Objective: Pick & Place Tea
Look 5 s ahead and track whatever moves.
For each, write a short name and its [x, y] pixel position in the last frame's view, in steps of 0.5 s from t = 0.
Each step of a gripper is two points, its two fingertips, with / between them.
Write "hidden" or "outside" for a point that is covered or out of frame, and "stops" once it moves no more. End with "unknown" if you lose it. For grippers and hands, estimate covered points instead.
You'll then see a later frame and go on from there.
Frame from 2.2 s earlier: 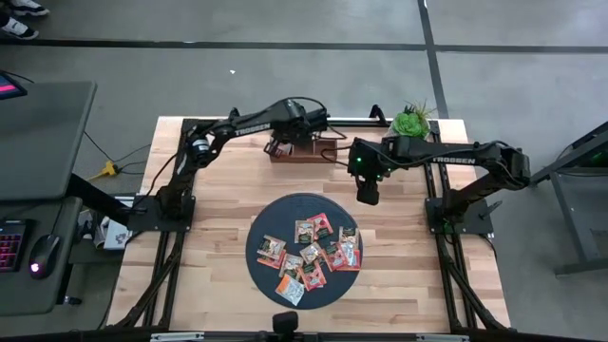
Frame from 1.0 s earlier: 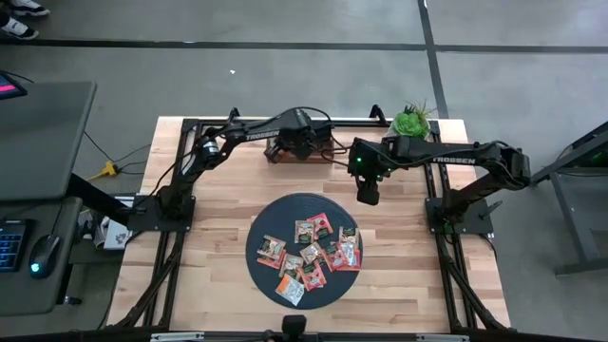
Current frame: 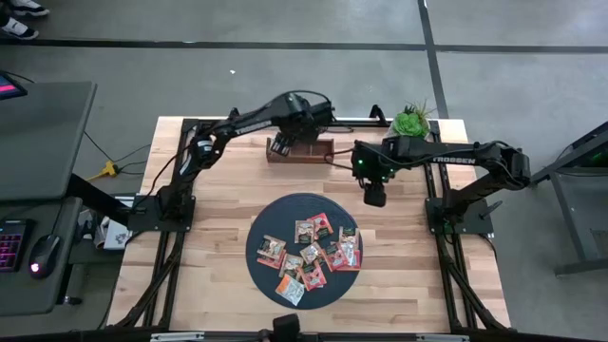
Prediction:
silver and orange tea sachet: [349, 254] [349, 254] [349, 254] [349, 254] [348, 253] [348, 253] [347, 253] [346, 253] [346, 252] [346, 248] [347, 237]
robot's left gripper: [290, 125]/[285, 135] [296, 127]/[294, 139] [295, 183]/[295, 195] [300, 208]/[301, 221] [289, 224]/[290, 236] [289, 227]/[290, 239] [290, 226]/[291, 239] [290, 226]/[291, 239] [290, 226]/[291, 239] [290, 227]/[291, 239] [307, 221]/[308, 234]
robot's right gripper: [367, 190]/[368, 179] [371, 205]/[372, 195] [367, 220]/[368, 213] [359, 245]/[360, 238] [352, 253]/[353, 246] [349, 253]/[350, 246] [347, 252]/[348, 245] [346, 250]/[347, 245] [347, 249]/[347, 248] [350, 244]/[350, 244] [353, 231]/[353, 231]

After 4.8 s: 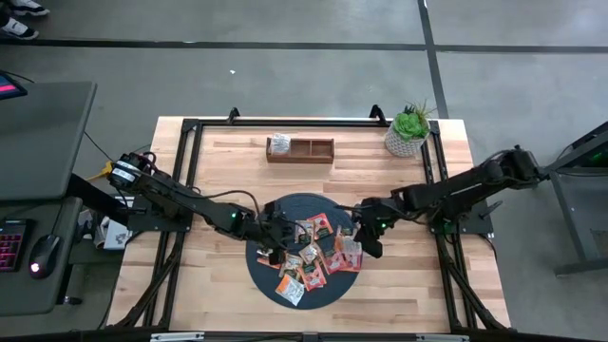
silver and orange tea sachet: [348, 245] [347, 224] [340, 215] [340, 214] [340, 212] [340, 211] [347, 181] [337, 148] [337, 147] [336, 146] [339, 153]
robot's left gripper: [295, 226]/[297, 239] [320, 207]/[321, 219] [325, 196]/[325, 208] [334, 205]/[333, 217] [332, 212]/[332, 213] [331, 210]/[331, 210] [342, 182]/[342, 182] [334, 151]/[334, 151] [332, 148]/[332, 148] [333, 148]/[333, 148] [334, 150]/[334, 157]
robot's right gripper: [354, 240]/[354, 240] [353, 219]/[353, 219] [346, 210]/[346, 210] [345, 210]/[345, 210] [345, 209]/[345, 209] [347, 202]/[347, 200] [360, 180]/[362, 172] [348, 157]/[350, 149] [337, 151]/[339, 142] [341, 147]/[341, 147] [344, 158]/[344, 158]

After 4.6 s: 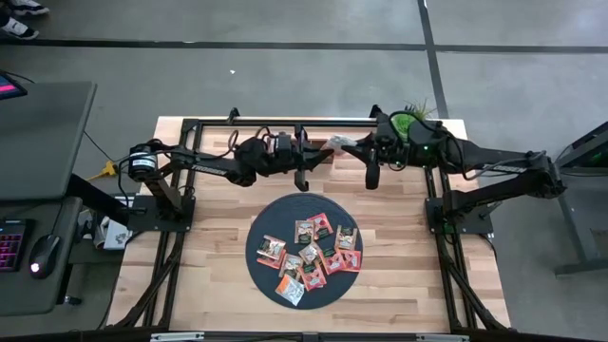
silver and orange tea sachet: [336, 146] [339, 155] [338, 162] [334, 164] [331, 163] [313, 154] [295, 146] [283, 142] stops
robot's left gripper: [333, 149]/[333, 149] [334, 150]/[333, 158] [334, 149]/[333, 159] [334, 159]/[333, 164] [334, 160]/[334, 160] [333, 153]/[333, 153] [295, 141]/[295, 141] [285, 134]/[285, 134] [280, 134]/[280, 134] [280, 138]/[280, 138] [285, 139]/[285, 139]
robot's right gripper: [341, 148]/[341, 147] [344, 160]/[344, 160] [339, 166]/[339, 166] [336, 167]/[336, 167] [337, 168]/[337, 168] [343, 174]/[344, 167] [354, 182]/[356, 174] stops

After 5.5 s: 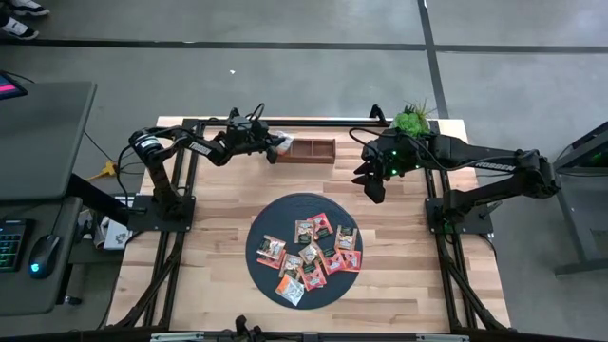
robot's left gripper: [286, 139]/[286, 139] [284, 135]/[288, 140] [278, 117]/[282, 123] [283, 144]/[284, 152] [281, 208]/[280, 218] [270, 248]/[269, 259] [278, 269]/[277, 279] [273, 276]/[274, 286] [274, 279]/[275, 290] [283, 287]/[285, 297] [281, 283]/[283, 294]
robot's right gripper: [351, 181]/[353, 174] [352, 181]/[354, 174] [350, 181]/[352, 173] [343, 194]/[344, 186] [328, 232]/[329, 224] [319, 264]/[320, 256] [311, 281]/[311, 273] [305, 289]/[305, 281] stops

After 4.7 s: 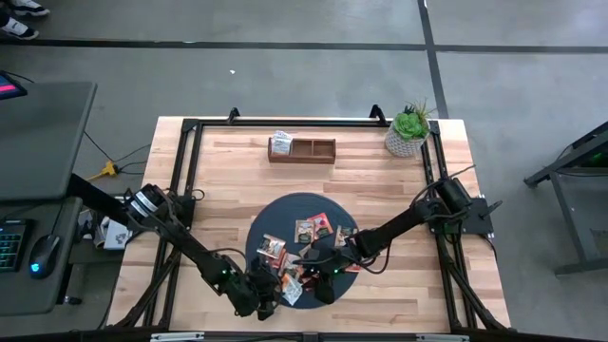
silver and orange tea sachet: [289, 289] [289, 289] [289, 288] [291, 285] [294, 280] [296, 276] [296, 272] [296, 270] [297, 273] [305, 273] [319, 258]
round dark tray: [303, 250] [303, 250] [304, 250] [305, 247] [307, 243] [309, 239] [310, 237] [309, 238] [308, 241] stops
robot's left gripper: [282, 284]/[284, 294] [281, 283]/[283, 293] [280, 283]/[283, 293] [282, 281]/[285, 290] [289, 274]/[292, 283] [289, 271]/[293, 280] [290, 268]/[294, 277] [291, 266]/[295, 275] [291, 268]/[295, 277] [297, 274]/[299, 285] [309, 251]/[308, 262]
robot's right gripper: [302, 287]/[302, 279] [306, 292]/[304, 283] [306, 286]/[301, 278] [306, 288]/[302, 279] [308, 296]/[309, 289] [303, 285]/[307, 281] [301, 276]/[306, 274] [301, 270]/[304, 268] [304, 275]/[304, 275] [307, 281]/[307, 280] [325, 251]/[325, 251]

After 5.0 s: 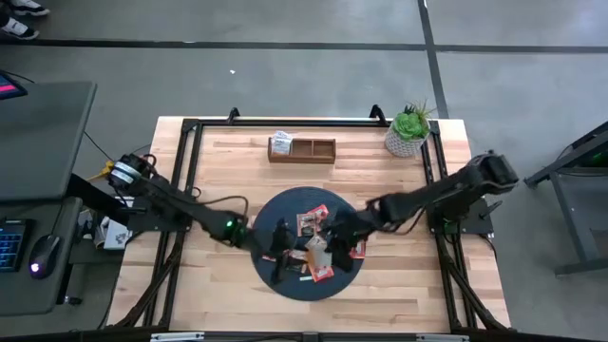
silver and orange tea sachet: [319, 258] [330, 237] [340, 215] [324, 208] hidden hidden hidden [328, 201] [313, 177] [298, 159] [280, 143]
robot's left gripper: [309, 251]/[308, 262] [328, 221]/[327, 232] [331, 206]/[330, 217] [332, 204]/[331, 215] [333, 201]/[333, 212] [333, 204]/[333, 205] [332, 205]/[332, 205] [328, 198]/[328, 198] [317, 172]/[317, 172] [290, 142]/[290, 142] [281, 137]/[281, 137]
robot's right gripper: [325, 251]/[325, 251] [355, 232]/[355, 232] [348, 212]/[348, 212] [338, 207]/[338, 207] [333, 206]/[333, 206] [334, 205]/[334, 205] [334, 203]/[334, 203] [351, 189]/[351, 178] [380, 184]/[383, 172] [378, 203]/[382, 192] [371, 202]/[375, 191]

